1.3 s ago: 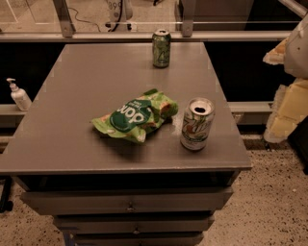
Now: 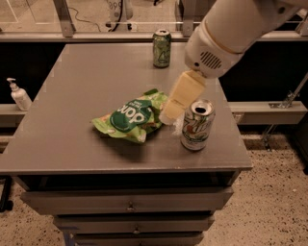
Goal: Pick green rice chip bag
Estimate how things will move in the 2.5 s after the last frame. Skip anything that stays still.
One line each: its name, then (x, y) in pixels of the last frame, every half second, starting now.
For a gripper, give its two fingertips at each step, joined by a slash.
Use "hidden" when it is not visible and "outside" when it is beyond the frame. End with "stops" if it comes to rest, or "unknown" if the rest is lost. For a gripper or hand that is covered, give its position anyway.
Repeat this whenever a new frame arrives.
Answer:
robot gripper: (165, 121)/(187, 64) (145, 124)/(170, 74) (139, 126)/(165, 84) (139, 127)/(166, 89) (137, 130)/(163, 97) (139, 126)/(150, 113)

